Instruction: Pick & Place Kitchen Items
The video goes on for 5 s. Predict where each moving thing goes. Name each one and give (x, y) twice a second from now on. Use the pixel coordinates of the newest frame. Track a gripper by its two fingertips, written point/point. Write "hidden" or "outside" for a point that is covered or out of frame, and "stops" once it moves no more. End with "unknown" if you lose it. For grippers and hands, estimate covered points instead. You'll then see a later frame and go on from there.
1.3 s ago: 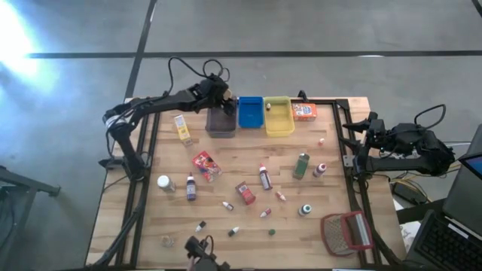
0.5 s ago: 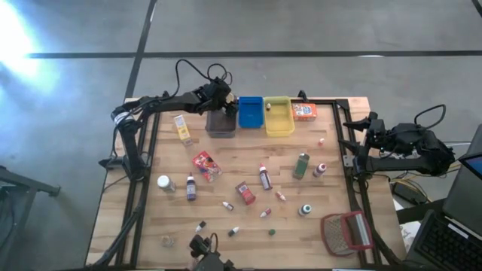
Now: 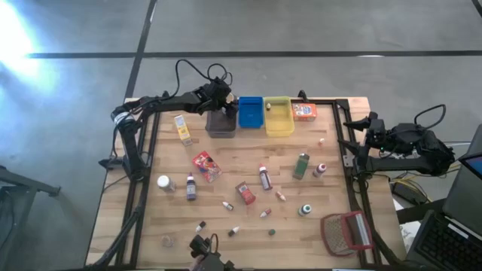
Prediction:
robot's left gripper: (223, 95)/(232, 102) (223, 94)/(233, 103) (223, 85)/(234, 95) (221, 90)/(231, 103) (218, 111)/(226, 127) (216, 130)/(221, 148) (216, 142)/(219, 159) stops
robot's right gripper: (337, 140)/(342, 125) (338, 139)/(342, 126) (338, 138)/(341, 127) (338, 137)/(341, 128) (338, 138)/(341, 127) (338, 139)/(342, 126) (337, 140)/(342, 125) (337, 140)/(342, 125) (343, 128)/(345, 116) (333, 123)/(340, 112) (323, 127)/(330, 115)

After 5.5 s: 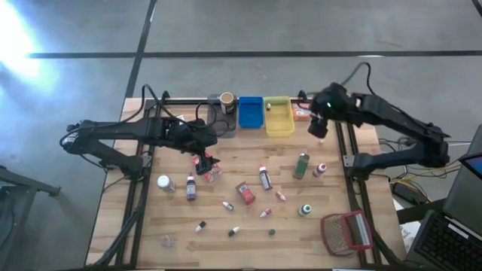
robot's right gripper: (311, 114)/(317, 102) (314, 111)/(319, 99) (308, 115)/(310, 105) (303, 119)/(305, 106) (298, 115)/(302, 102) (293, 115)/(301, 103) (288, 102)/(301, 98) (294, 97)/(306, 96) (291, 91)/(299, 92) (295, 87)/(300, 88) (299, 93)/(301, 93)

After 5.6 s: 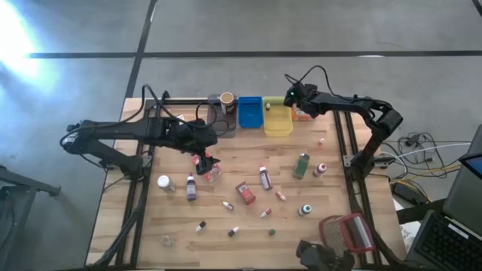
orange box: (304, 112) (304, 112) (304, 114) (305, 120) (307, 127) stops
robot's right gripper: (303, 101)/(303, 101) (303, 101)/(303, 101) (302, 105)/(302, 105) (304, 112)/(304, 112) (310, 116)/(310, 116) (309, 111)/(309, 111) (311, 111)/(311, 111) (299, 121)/(299, 121) (289, 122)/(291, 115) (297, 122)/(298, 109) (298, 129)/(298, 114)

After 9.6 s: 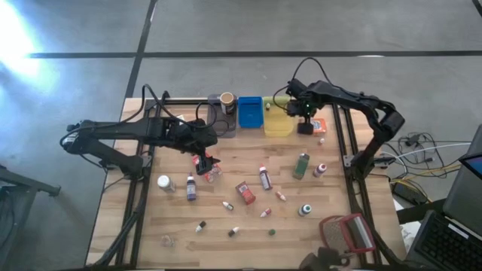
robot's right gripper: (302, 127)/(303, 112) (304, 131)/(304, 116) (303, 130)/(303, 115) (300, 131)/(301, 116) (302, 133)/(302, 117) (304, 133)/(302, 118) (304, 133)/(303, 118) (304, 135)/(302, 119) stops

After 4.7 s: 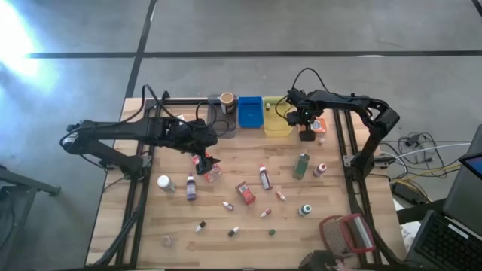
orange box: (313, 126) (310, 121) (307, 115) (282, 118) (258, 134) (244, 144) (236, 150) (234, 154) stops
robot's right gripper: (302, 135)/(301, 121) (302, 134)/(302, 121) (300, 121)/(301, 107) (274, 125)/(275, 108) (250, 144)/(248, 128) (236, 152)/(234, 137) (230, 156)/(227, 142) (230, 158)/(227, 144) (231, 161)/(227, 144) (231, 160)/(227, 142) (239, 153)/(237, 134)

